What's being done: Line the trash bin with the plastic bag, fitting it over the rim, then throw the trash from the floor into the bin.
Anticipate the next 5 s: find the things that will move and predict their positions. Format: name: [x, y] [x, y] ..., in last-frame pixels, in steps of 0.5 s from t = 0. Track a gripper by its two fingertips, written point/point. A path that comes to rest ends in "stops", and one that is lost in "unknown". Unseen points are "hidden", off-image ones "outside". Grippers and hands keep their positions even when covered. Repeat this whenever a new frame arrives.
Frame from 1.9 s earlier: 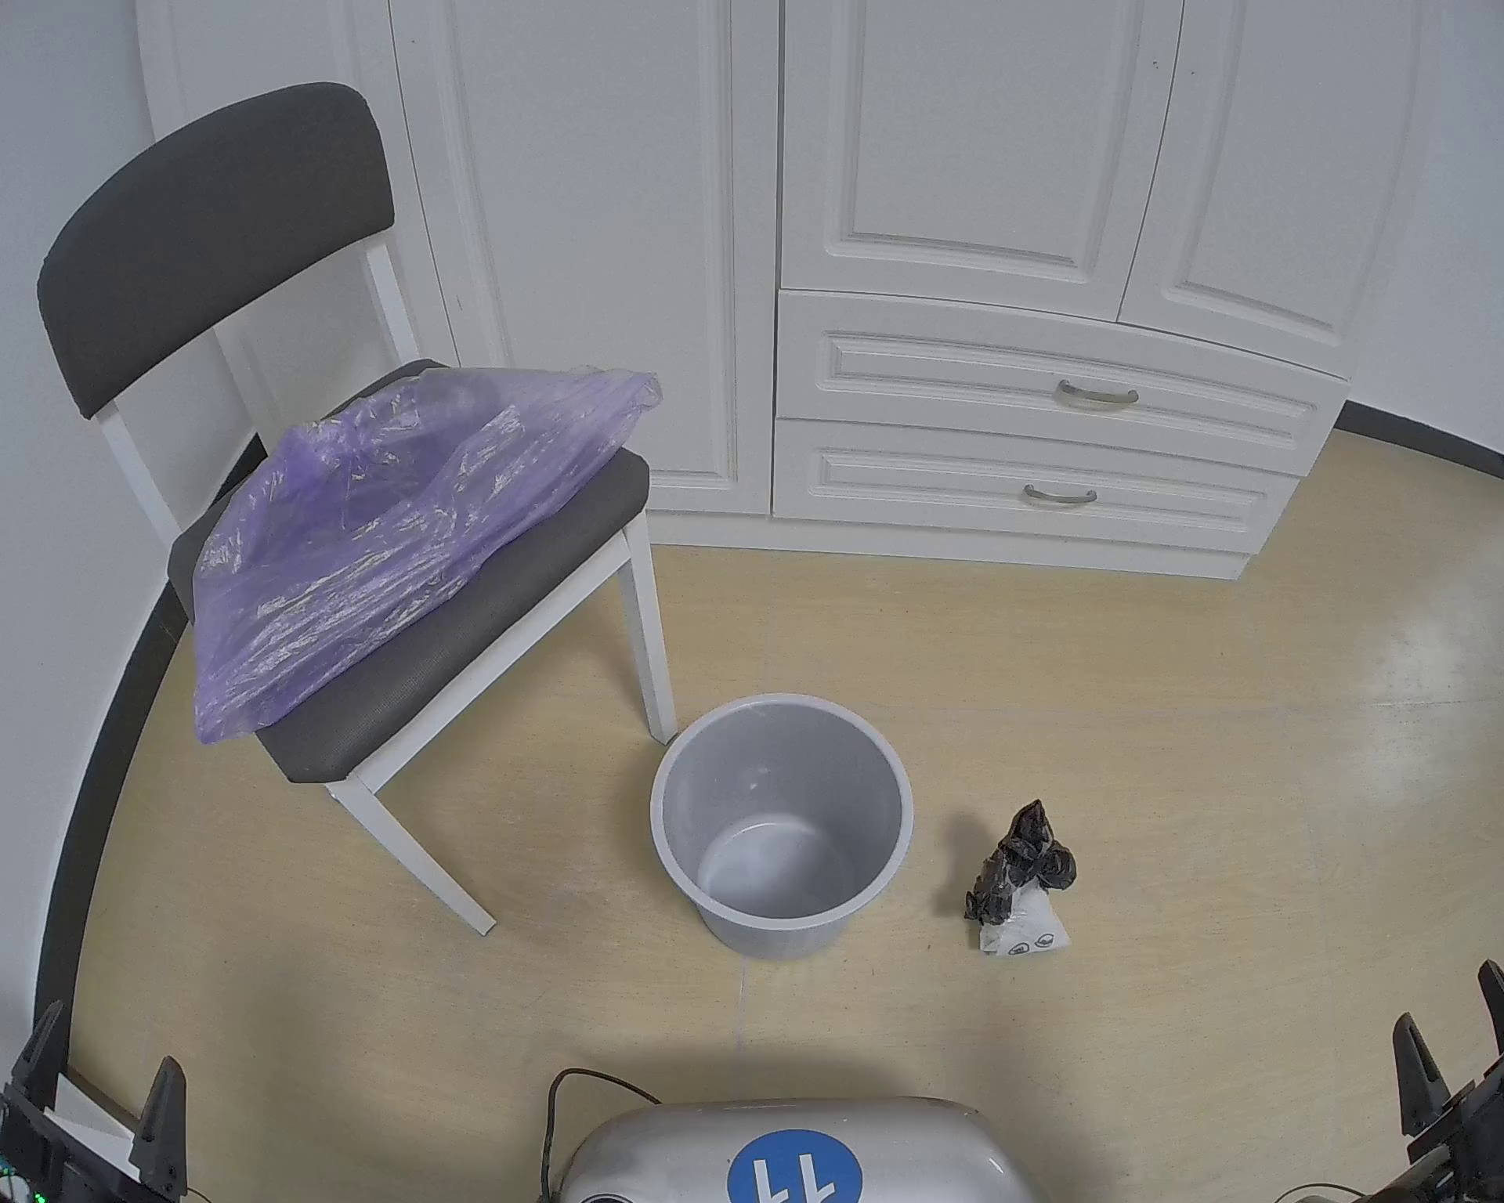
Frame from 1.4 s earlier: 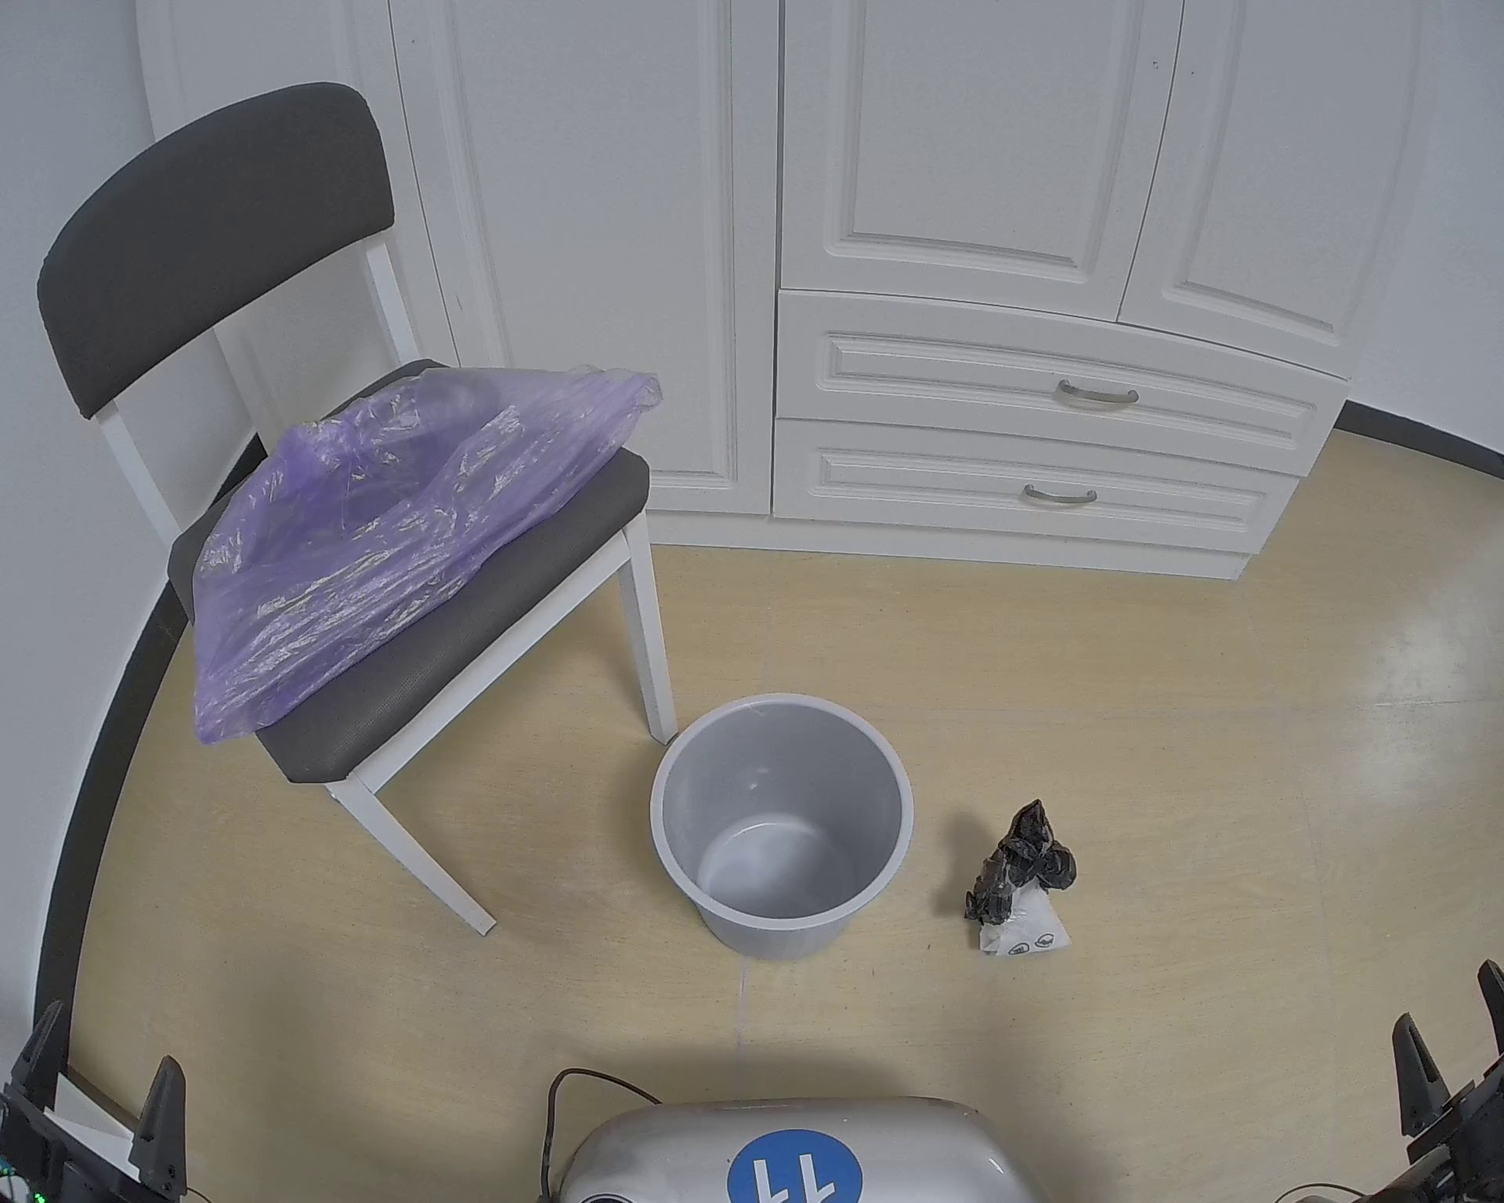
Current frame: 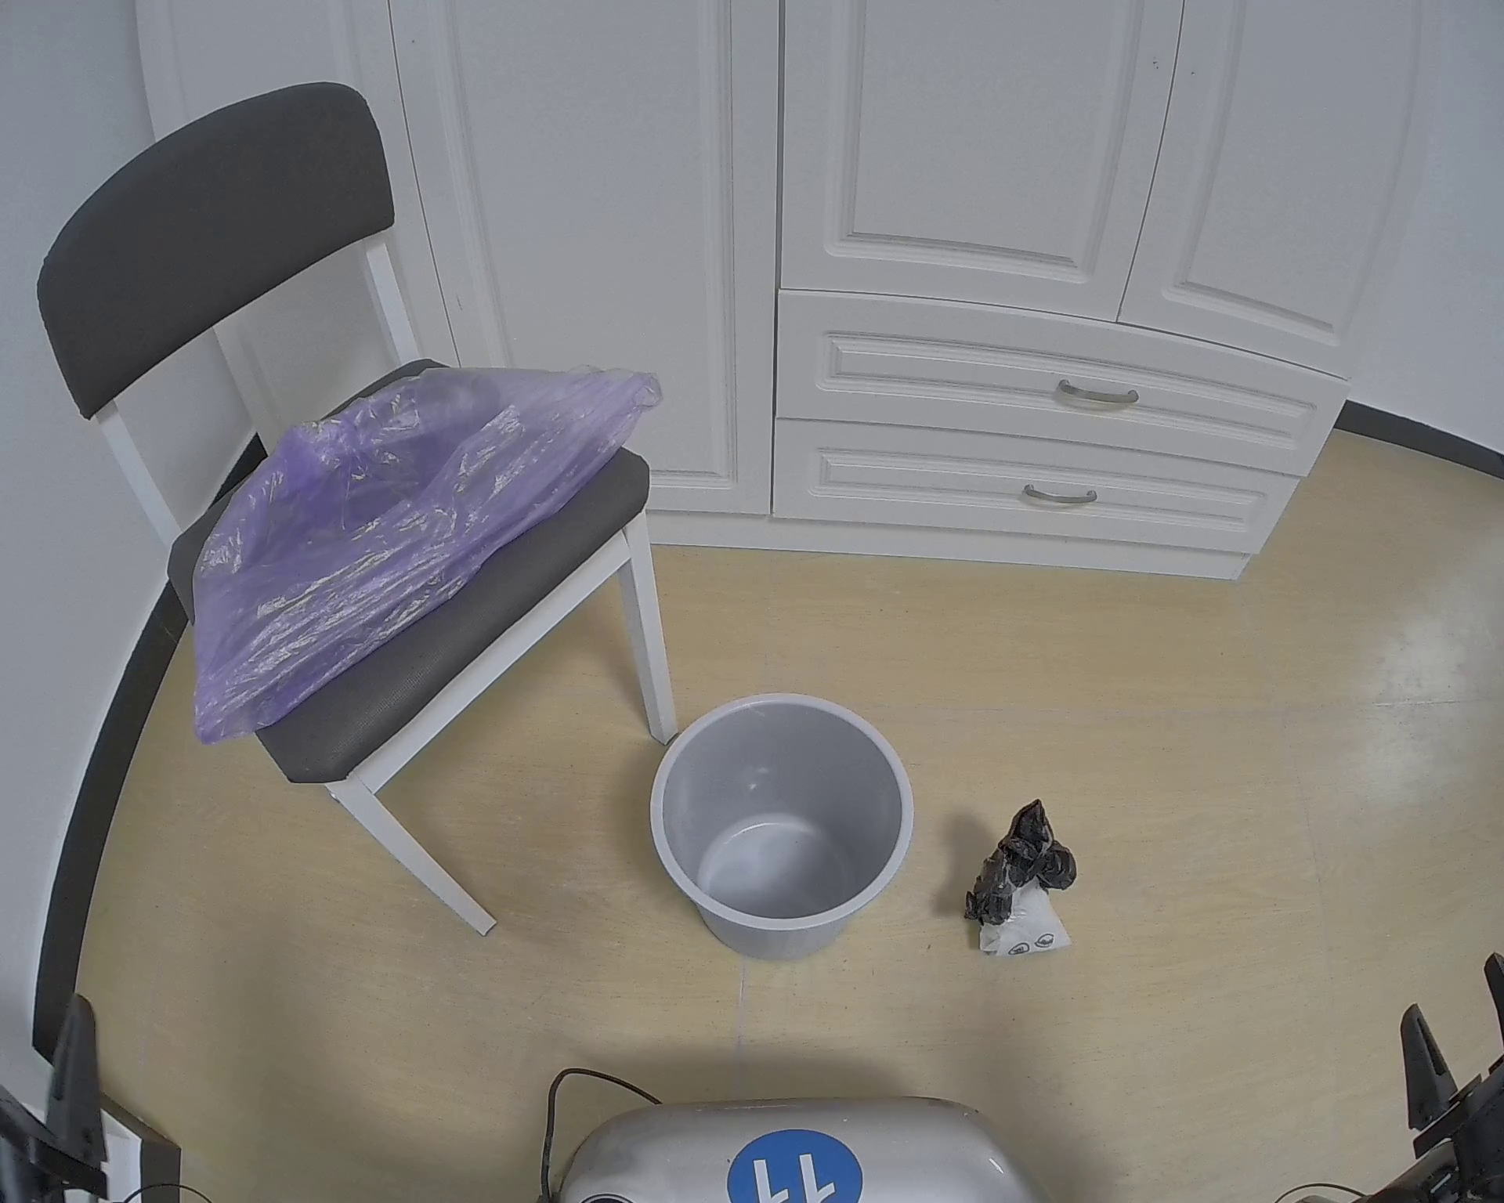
purple plastic bag: [392, 519] [392, 519] [391, 518] [390, 517] [391, 515] [416, 481] [432, 449] [431, 461] [436, 458] [444, 448] [452, 438]
robot's left gripper: outside/[85, 1000] outside/[48, 894] [59, 744]/[173, 828] [111, 667]/[205, 759] [156, 628]/[245, 715] [187, 540]/[277, 616] [190, 477]/[285, 543] [187, 525]/[278, 598] [195, 469]/[290, 533] [217, 475]/[311, 538] [204, 476]/[297, 535]
robot's right gripper: [1412, 1011]/[1489, 962] outside [1390, 710]/[1462, 672] [1343, 677]/[1419, 647] [1343, 662]/[1416, 633] [1350, 644]/[1420, 619] stops

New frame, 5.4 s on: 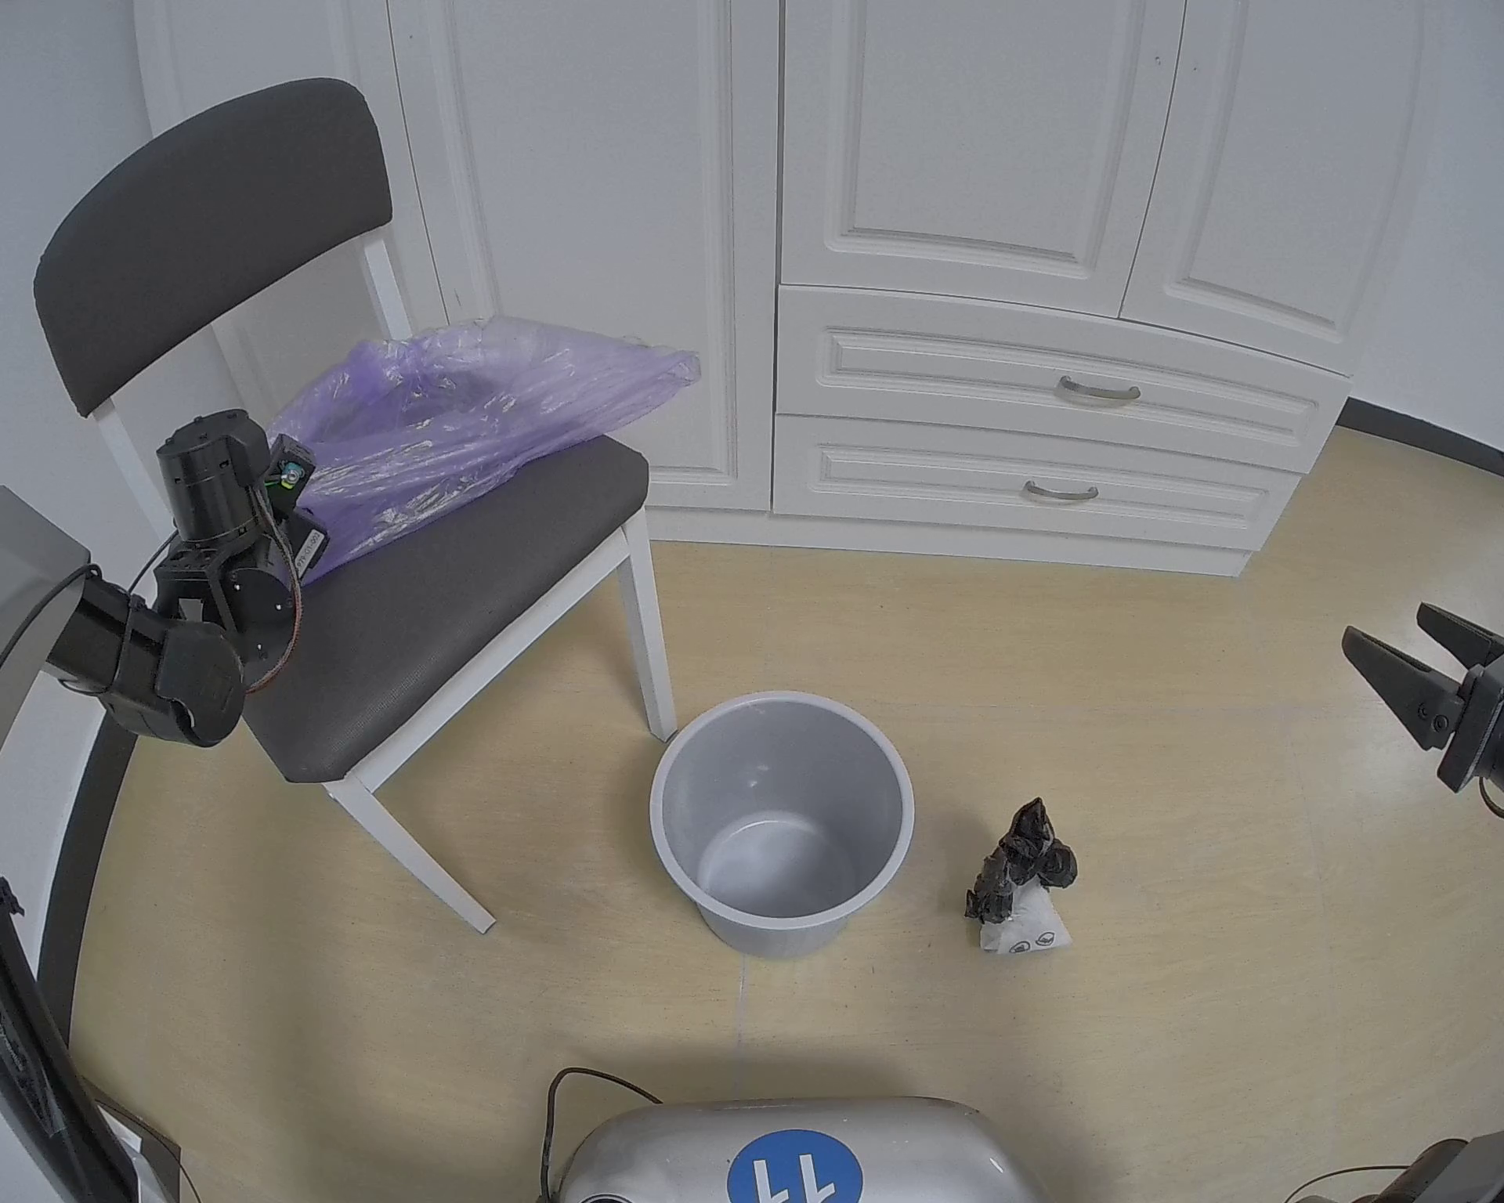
purple plastic bag: [458, 430] [456, 428] [437, 437] [367, 515] [360, 543] [427, 513] [496, 495] [564, 525] [554, 591] [523, 667] [477, 691]
robot's left gripper: [202, 457]/[296, 510] [245, 477]/[263, 488] [234, 529]/[239, 532] [181, 654]/[187, 656] [179, 689]/[185, 689] [277, 568]/[284, 568] [391, 471]/[399, 472] [433, 410]/[443, 410] [405, 319]/[415, 318] [350, 275]/[360, 273] [299, 245]/[308, 242]
robot's right gripper: [1352, 637]/[1421, 614] [1349, 640]/[1420, 617] [1361, 641]/[1432, 615] [1366, 653]/[1439, 617] [1368, 653]/[1441, 619] [1328, 655]/[1403, 613] [1266, 684]/[1351, 635] [1154, 624]/[1262, 610] [1021, 774]/[1144, 734] [943, 940]/[1070, 860] [803, 1033]/[931, 928]

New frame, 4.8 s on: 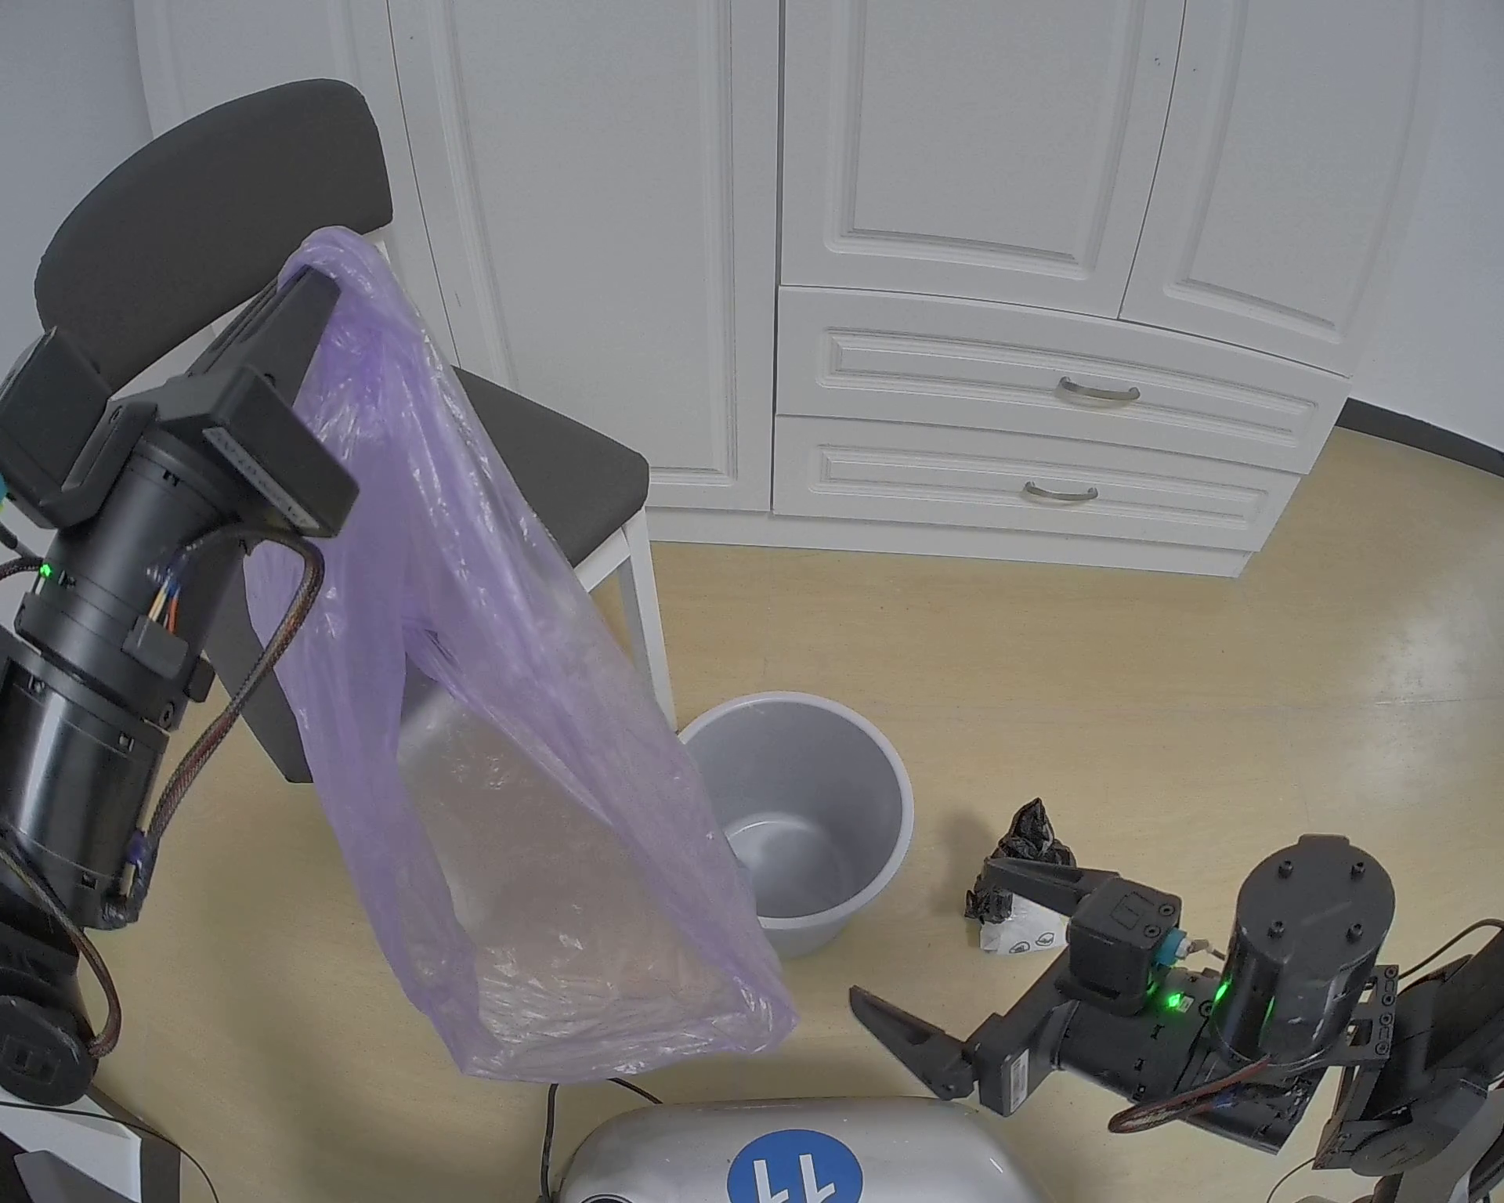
purple plastic bag: [505, 712] [482, 673] [492, 643] [509, 620] [523, 603] [529, 566] [536, 529] [545, 524] [536, 543] [512, 563] [489, 583]
robot's left gripper: [324, 260]/[334, 257] [298, 252]/[308, 249] [320, 252]/[330, 249] [314, 229]/[324, 226] [312, 214]/[322, 210] [297, 194]/[306, 190] [275, 182]/[285, 177] [292, 184]/[302, 179] [274, 175]/[284, 170] stops
robot's right gripper: [864, 991]/[994, 871] [752, 1101]/[874, 1001] [655, 1079]/[780, 1007] [589, 1026]/[715, 997] [602, 890]/[730, 892] [690, 794]/[808, 810] [804, 678]/[903, 708] [801, 613]/[889, 666] [707, 770]/[809, 797] [688, 823]/[793, 842] [724, 761]/[824, 790]

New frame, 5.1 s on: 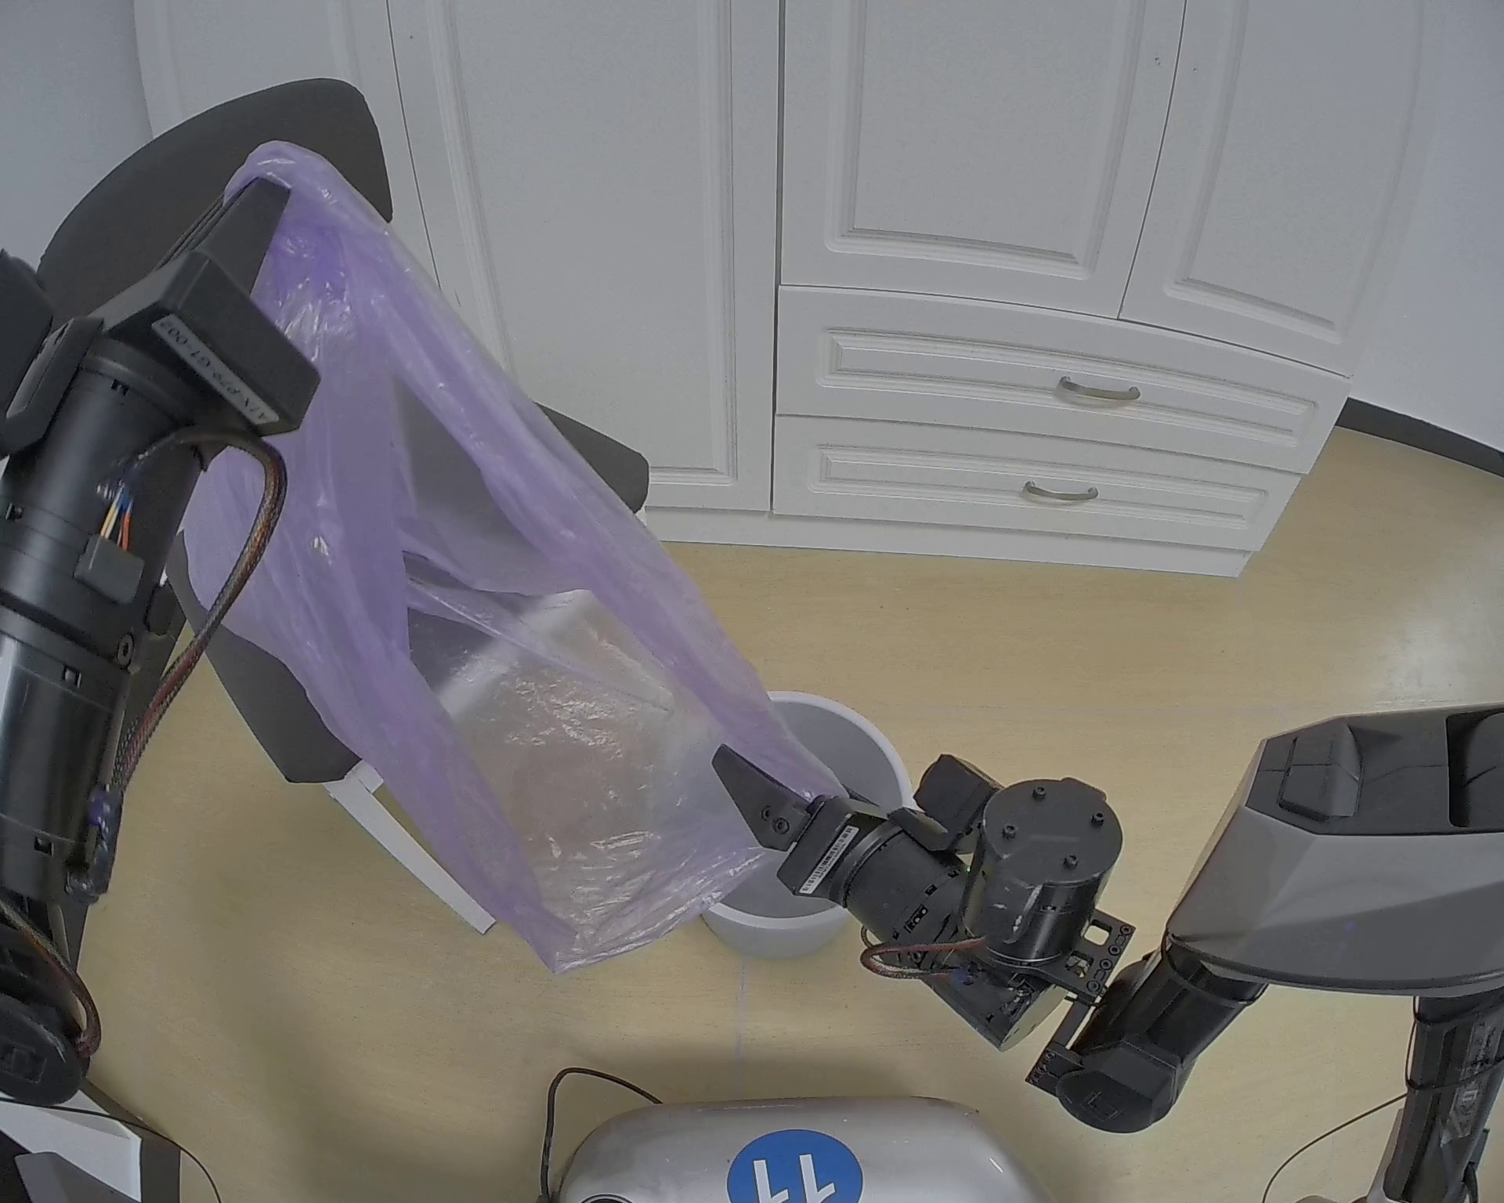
purple plastic bag: [484, 587] [497, 570] [501, 564] [489, 578] [526, 585] [576, 590] [766, 586] [815, 608] [792, 646] [780, 659] [768, 672]
robot's left gripper: [272, 174]/[281, 169] [267, 172]/[278, 167] [268, 172]/[278, 167] [270, 171]/[281, 166] [277, 179]/[287, 174] [321, 241]/[331, 237] [416, 432]/[427, 432] [359, 465]/[368, 466] [304, 468]/[312, 469] [298, 504]/[306, 506] [261, 521]/[268, 524]
robot's right gripper: [725, 756]/[826, 786] [730, 739]/[831, 769] [738, 737]/[847, 762] [711, 763]/[823, 782] [750, 786]/[772, 789] [818, 722]/[825, 722] [1017, 568]/[1024, 567] [1206, 540]/[1214, 538] [1265, 582]/[1272, 579] [1263, 637]/[1270, 633] [1271, 667]/[1278, 662]

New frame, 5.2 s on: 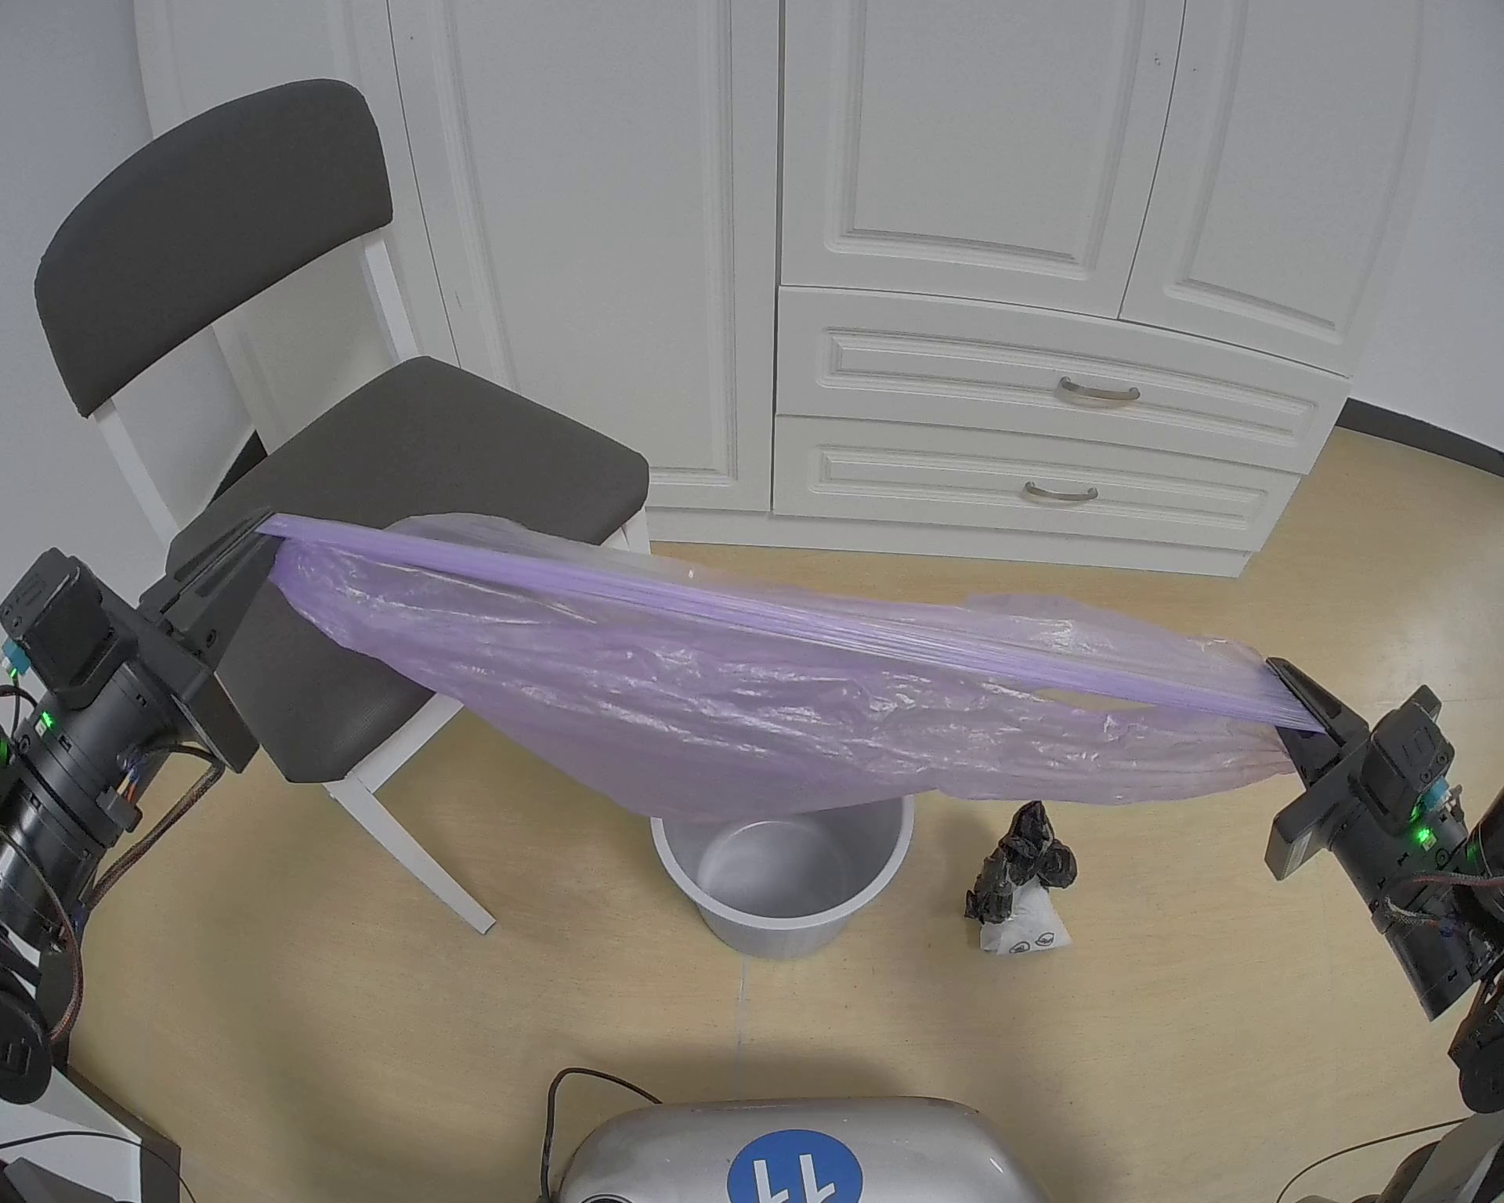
purple plastic bag: [764, 677] [800, 695] [860, 774] [880, 793] [841, 808] [811, 820] [795, 825] [780, 834] [768, 849] stops
robot's left gripper: [252, 517]/[259, 520] [322, 517]/[329, 520] [450, 565]/[459, 569] [607, 545]/[617, 547] [672, 523]/[682, 524] [767, 554]/[777, 555] [788, 591]/[796, 591] [786, 619]/[794, 619] [806, 654]/[815, 655] [806, 676]/[814, 676] [766, 646]/[773, 646]
robot's right gripper: [1275, 672]/[1282, 667] [1272, 666]/[1279, 662] [1228, 678]/[1235, 673] [1134, 718]/[1141, 712] [1045, 748]/[1052, 742] [931, 737]/[938, 733] [882, 753]/[889, 751] [854, 772]/[861, 771] [843, 799]/[849, 798] [843, 804]/[849, 803] [831, 807]/[837, 808]

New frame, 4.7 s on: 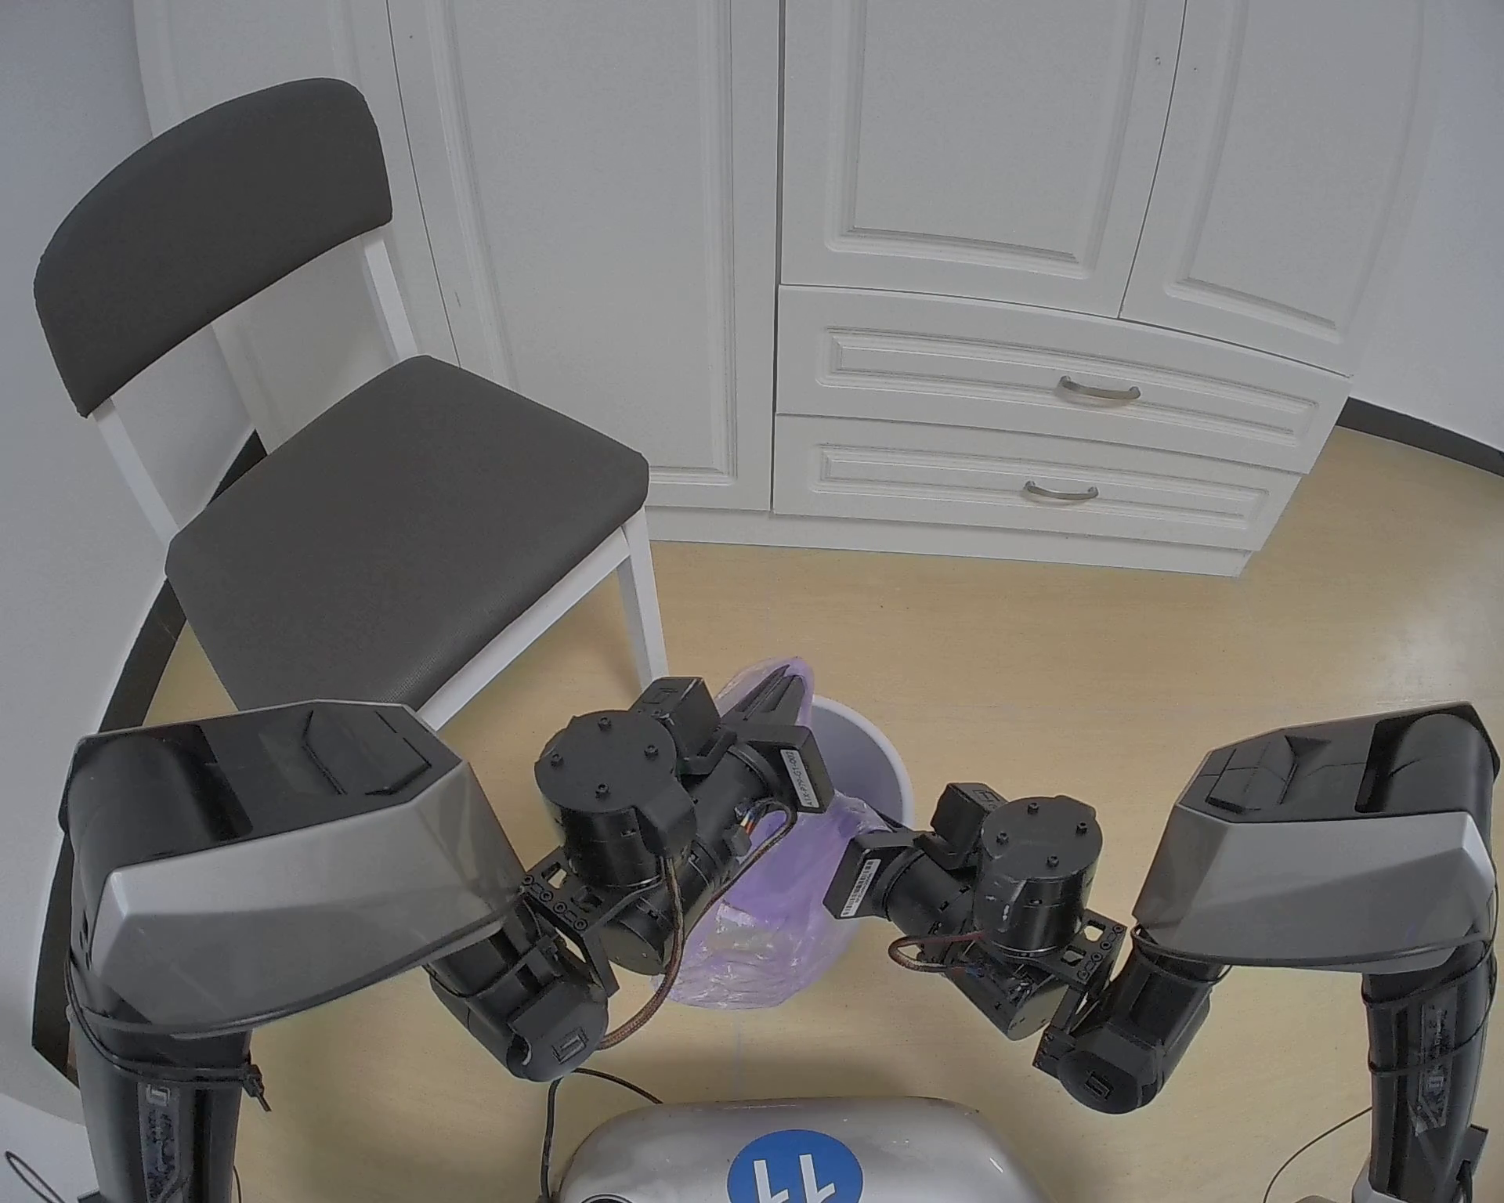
purple plastic bag: [766, 858] [761, 841] [778, 811] [796, 815] [796, 824] [799, 829] [806, 827] [813, 851] [811, 878] stops
robot's left gripper: [787, 675]/[794, 675] [769, 635]/[775, 635] [746, 593]/[752, 592] [769, 651]/[775, 650] [696, 656]/[702, 655] [600, 667]/[605, 667] [548, 713]/[553, 714] [537, 743]/[543, 745] [544, 807]/[549, 810] [568, 769]/[573, 770] [587, 818]/[592, 821]
robot's right gripper: [839, 803]/[844, 803] [839, 791]/[844, 791] [867, 728]/[872, 729] [896, 728]/[901, 729] [908, 742]/[913, 743] [1008, 804]/[1013, 802] [1059, 836]/[1064, 833] [1073, 880]/[1078, 877] [1061, 917]/[1065, 913] [1039, 866]/[1044, 863] [1051, 893]/[1055, 889]

